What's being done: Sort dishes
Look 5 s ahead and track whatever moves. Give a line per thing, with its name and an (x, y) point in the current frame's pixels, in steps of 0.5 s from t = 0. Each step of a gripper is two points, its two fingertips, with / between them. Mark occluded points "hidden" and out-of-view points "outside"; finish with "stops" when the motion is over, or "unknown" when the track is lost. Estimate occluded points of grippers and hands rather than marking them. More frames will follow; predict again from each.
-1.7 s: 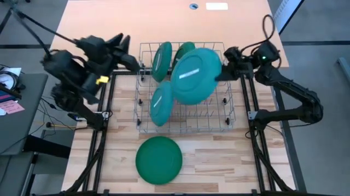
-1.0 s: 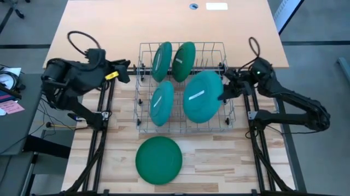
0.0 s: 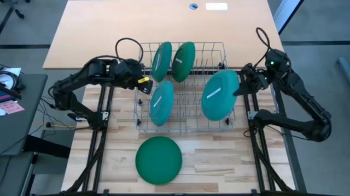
teal plate: (220, 95) (218, 97) (216, 98) (214, 100) (211, 101) (209, 101) (211, 101) (212, 102) stops
robot's left gripper: (144, 82)/(148, 83) (147, 82)/(150, 83) (147, 82)/(150, 83) (146, 80)/(149, 82) (146, 79)/(149, 81) (146, 79)/(149, 81) (146, 79)/(149, 81) (146, 80)/(149, 81) (146, 80)/(149, 81) (146, 81)/(150, 82) (152, 91)/(155, 91)
robot's right gripper: (233, 95)/(233, 95) (229, 99)/(229, 99) (223, 98)/(223, 98) (222, 101)/(222, 101) (217, 104)/(217, 104) (214, 106)/(214, 106) (217, 106)/(218, 106) (219, 104)/(220, 104) (223, 99)/(224, 100) (223, 98)/(225, 98) (235, 86)/(236, 85)

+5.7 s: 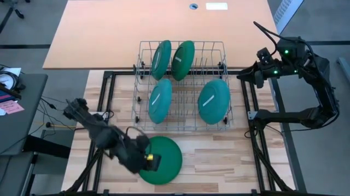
green plate: (159, 160) (159, 160) (159, 160) (159, 160) (159, 160) (161, 162) (165, 164) (172, 156) (187, 115) (196, 57) (190, 12)
robot's left gripper: (151, 166)/(155, 167) (131, 163)/(140, 164) (133, 165)/(143, 167) (132, 168)/(142, 169) (131, 163)/(140, 164) (134, 163)/(141, 164) (144, 163)/(145, 163) (148, 152)/(148, 152) (157, 115)/(157, 115) (169, 56)/(169, 56) (154, 17)/(154, 17)
robot's right gripper: (236, 77)/(238, 73) (239, 80)/(240, 79) (245, 87)/(245, 88) (239, 98)/(239, 94) (227, 114)/(227, 109) (222, 119)/(222, 115) (222, 121)/(221, 117) (222, 121)/(221, 116) (230, 113)/(231, 108) (234, 102)/(238, 98) (234, 103)/(238, 98)

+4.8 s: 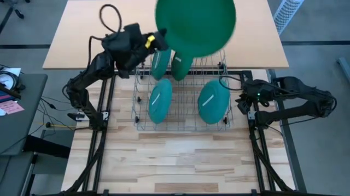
green plate: (196, 20) (180, 0) (186, 0) (190, 0) (196, 9) (192, 45) (184, 66) (176, 87) (184, 75) (192, 62) (200, 51)
robot's left gripper: (167, 30)/(167, 30) (149, 6)/(149, 6) (155, 8)/(155, 8) (160, 11)/(160, 11) (163, 19)/(163, 19) (165, 47)/(165, 47) (160, 62)/(160, 62) (154, 78)/(154, 78) (154, 79)/(154, 79) (169, 46)/(169, 47) (180, 24)/(181, 24)
robot's right gripper: (236, 101)/(239, 97) (232, 103)/(235, 99) (220, 92)/(223, 90) (219, 87)/(221, 86) (228, 78)/(230, 77) (229, 73)/(232, 73) stops

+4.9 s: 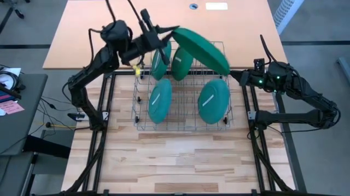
green plate: (201, 51) (179, 72) (143, 107) (132, 113) (127, 97) (110, 35) hidden hidden (177, 29) (186, 39) (189, 47)
robot's left gripper: (179, 25)/(180, 25) (152, 26)/(153, 27) (129, 62)/(129, 62) (119, 70)/(119, 70) (120, 61)/(120, 61) outside outside outside (143, 24)/(143, 24) (156, 38)/(156, 38) (162, 42)/(162, 42)
robot's right gripper: (228, 72)/(231, 72) (228, 71)/(231, 71) (228, 70)/(231, 70) (228, 71)/(230, 70) (228, 71)/(230, 70) (228, 71)/(230, 71) (228, 71)/(230, 71) (227, 68)/(228, 67) (237, 44)/(239, 41) (214, 48)/(220, 43) (213, 44)/(218, 40)

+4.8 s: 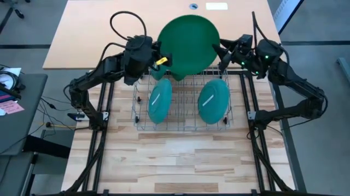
green plate: (188, 45) (191, 49) (183, 38) (176, 29) (176, 29) (175, 29) (176, 26) (189, 16) (216, 3) (234, 1) (234, 3)
robot's left gripper: (160, 41)/(161, 41) (163, 38)/(163, 38) (157, 33)/(157, 33) (151, 13)/(151, 13) (160, 16)/(160, 16) (165, 20)/(165, 20) (167, 23)/(167, 23) (169, 30)/(172, 35) (161, 37)/(166, 41) (164, 46)/(169, 49) (165, 46)/(170, 49)
robot's right gripper: (213, 45)/(219, 40) (214, 43)/(219, 39) (224, 46)/(225, 50) (212, 19)/(204, 28) (197, 14)/(187, 23) (198, 14)/(190, 22) (194, 18)/(192, 20) (206, 10)/(205, 10) (235, 3)/(235, 4) (257, 6)/(256, 6) (251, 7)/(251, 7)

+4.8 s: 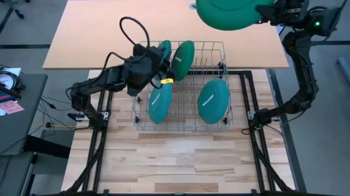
green plate: (234, 3) hidden hidden hidden (217, 10) (213, 24) (216, 36) (221, 44) (215, 49) (212, 51) (212, 51)
robot's left gripper: (167, 48)/(171, 51) (162, 45)/(167, 48) (163, 43)/(168, 46) (163, 49)/(168, 51) (138, 62)/(144, 63) (131, 65)/(139, 66) (134, 77)/(142, 78) (133, 80)/(141, 82) stops
robot's right gripper: (257, 7)/(256, 7) (244, 1)/(244, 2) outside outside (222, 15)/(222, 15) (218, 34)/(218, 34) (215, 41)/(215, 41) (220, 53)/(220, 53) (213, 54)/(213, 55) (210, 56)/(210, 56) (210, 59)/(210, 59)

